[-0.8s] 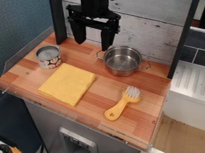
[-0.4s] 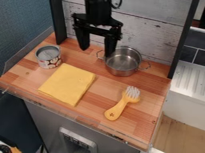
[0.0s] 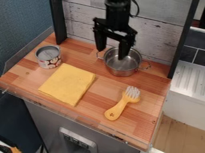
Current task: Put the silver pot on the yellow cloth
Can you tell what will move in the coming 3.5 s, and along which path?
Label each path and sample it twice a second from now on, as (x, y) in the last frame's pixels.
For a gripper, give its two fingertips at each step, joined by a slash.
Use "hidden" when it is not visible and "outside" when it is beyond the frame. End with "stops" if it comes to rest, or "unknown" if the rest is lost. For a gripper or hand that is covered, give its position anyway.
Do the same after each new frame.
silver pot: (123, 61) (122, 61) (118, 61) (111, 64) (111, 55) (92, 56) (65, 67) (60, 77)
black robot gripper: (100, 51)/(120, 59) (111, 65)/(130, 73) (116, 70)/(131, 81) (120, 73)/(128, 80) (125, 60)/(130, 65) (107, 58)/(111, 63) (80, 68)/(85, 72) (75, 77)/(80, 81)

